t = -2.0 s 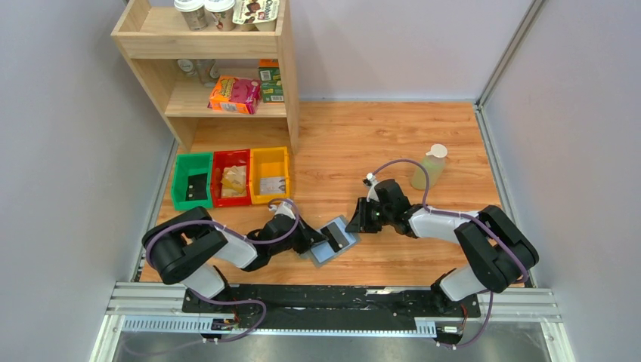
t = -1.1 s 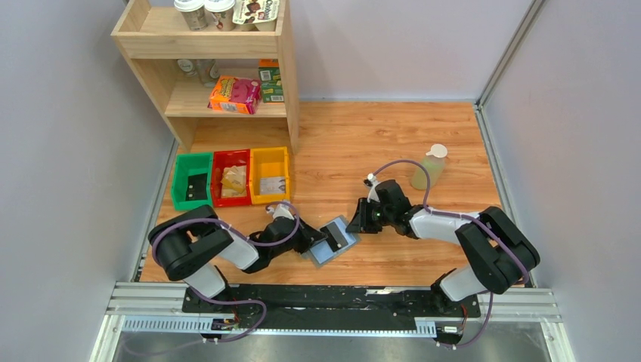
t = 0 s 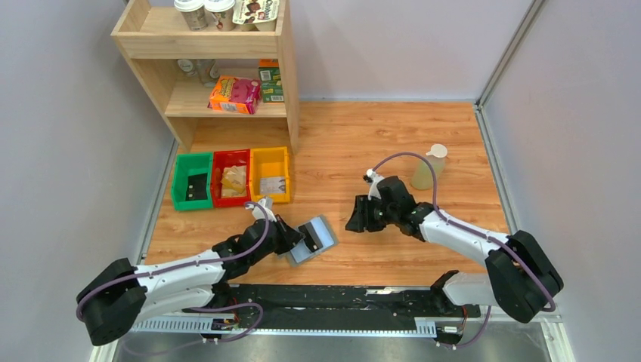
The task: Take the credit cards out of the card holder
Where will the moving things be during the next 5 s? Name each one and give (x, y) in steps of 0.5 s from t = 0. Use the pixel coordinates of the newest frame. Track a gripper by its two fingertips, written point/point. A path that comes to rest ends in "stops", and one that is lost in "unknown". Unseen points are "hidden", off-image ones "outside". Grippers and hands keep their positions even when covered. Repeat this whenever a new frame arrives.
blue-grey card holder: (309, 240) (315, 240) (317, 239) (317, 239) (323, 235) stops
black credit card: (311, 237) (319, 236) (321, 234) (315, 237) (311, 223) (320, 225) (322, 231) (322, 232) (333, 216) (346, 196) (349, 196)
robot's left gripper: (303, 234)/(303, 234) (312, 235)/(312, 235) (315, 232)/(315, 232) (309, 232)/(309, 232) (305, 221)/(305, 221) (317, 221)/(317, 221) (322, 227)/(322, 227) (323, 227)/(323, 227) (300, 196)/(313, 215) (312, 194)/(324, 202) (328, 192)/(334, 195)
robot's right gripper: (346, 227)/(355, 226) (331, 238)/(337, 237) (329, 234)/(334, 234) (329, 233)/(336, 232) (335, 225)/(355, 217) (346, 232)/(361, 206) (333, 236)/(335, 211) (329, 224)/(329, 224) (340, 213)/(340, 213) (360, 195)/(360, 195) (362, 195)/(362, 195)

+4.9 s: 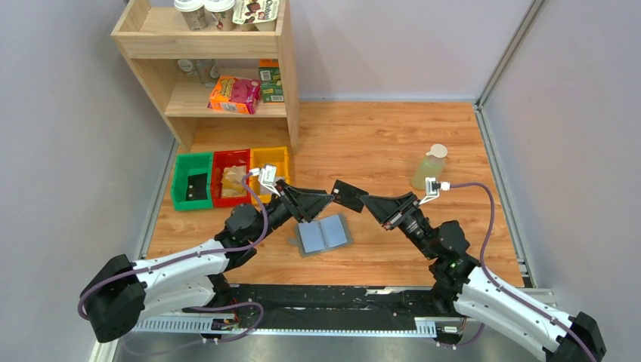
black credit card: (350, 196) (343, 193) (337, 190) (323, 187) (276, 187) (228, 186) (197, 186) stops
robot's left gripper: (326, 191)/(333, 195) (336, 195)/(338, 197) (338, 193)/(338, 193) (307, 180)/(307, 180) (221, 173)/(221, 173) (180, 172)/(180, 172) (196, 177)/(196, 177) (175, 175)/(188, 168) (221, 176)/(235, 173) (287, 227)/(300, 228) (295, 238)/(305, 237)
robot's right gripper: (361, 196)/(361, 196) (362, 195)/(362, 195) (362, 195)/(363, 195) (374, 198)/(390, 198) (371, 212)/(395, 206) (365, 224)/(386, 211) (364, 228)/(385, 212) (361, 229)/(382, 216) (350, 226)/(374, 218) (339, 234)/(356, 229) (333, 236)/(347, 233)

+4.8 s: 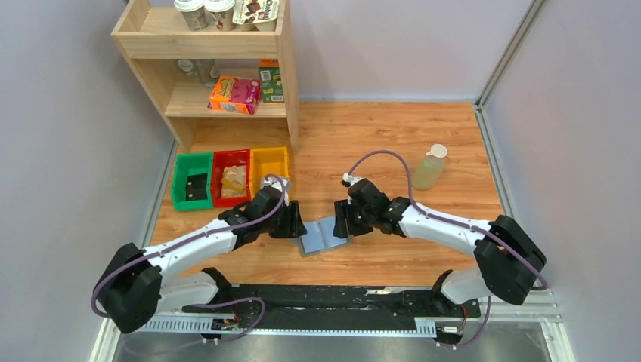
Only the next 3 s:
robot's left gripper: (294, 232)/(306, 231) (299, 241)/(305, 241) (305, 241)/(309, 241) (302, 239)/(310, 238) (260, 196)/(284, 194) (173, 204)/(203, 198) (164, 214)/(194, 206)
robot's right gripper: (334, 233)/(349, 230) (332, 238)/(345, 235) (317, 237)/(330, 232) (326, 225)/(349, 218) (406, 189)/(436, 196) (483, 200)/(515, 216) (475, 204)/(508, 220)

